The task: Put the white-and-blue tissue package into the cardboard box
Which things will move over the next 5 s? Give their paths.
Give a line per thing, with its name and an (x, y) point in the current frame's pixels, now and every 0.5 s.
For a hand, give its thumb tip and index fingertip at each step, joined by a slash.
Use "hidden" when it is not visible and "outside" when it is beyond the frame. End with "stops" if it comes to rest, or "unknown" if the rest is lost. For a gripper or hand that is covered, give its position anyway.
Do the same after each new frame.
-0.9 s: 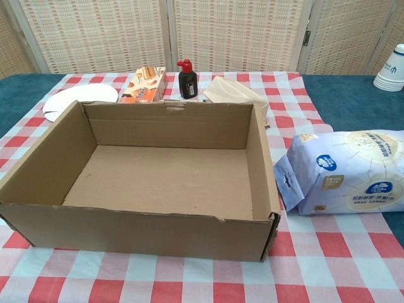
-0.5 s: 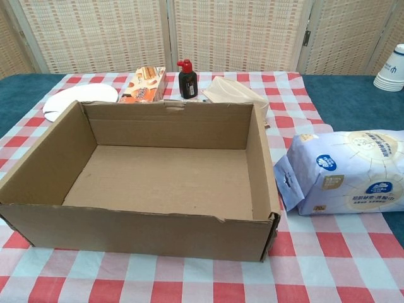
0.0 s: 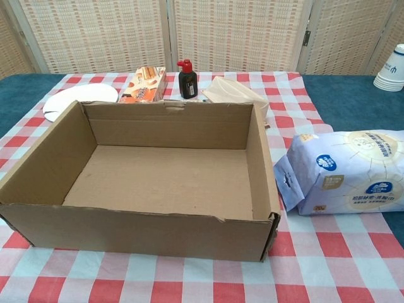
white-and-blue tissue package: (362, 172) (362, 172) (362, 172) (362, 172) (363, 171) (370, 169) (383, 107) (318, 43) (190, 83) (162, 117) (147, 156)
robot hand with orange fingertips: outside outside (403, 165)/(355, 107) (376, 193)/(315, 130) (369, 193)/(312, 133) (370, 186)/(328, 129) (398, 128)/(353, 58) (317, 59)/(281, 0) (184, 100)/(143, 31) (155, 134)/(117, 70) (161, 139)/(122, 75)

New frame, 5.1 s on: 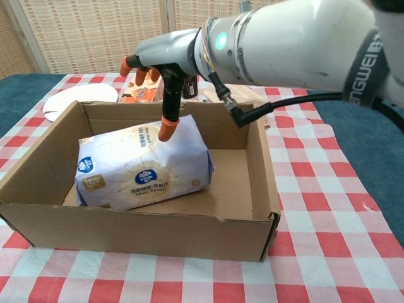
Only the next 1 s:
robot hand with orange fingertips: (163, 138)/(123, 74) (278, 69)/(252, 12) outside

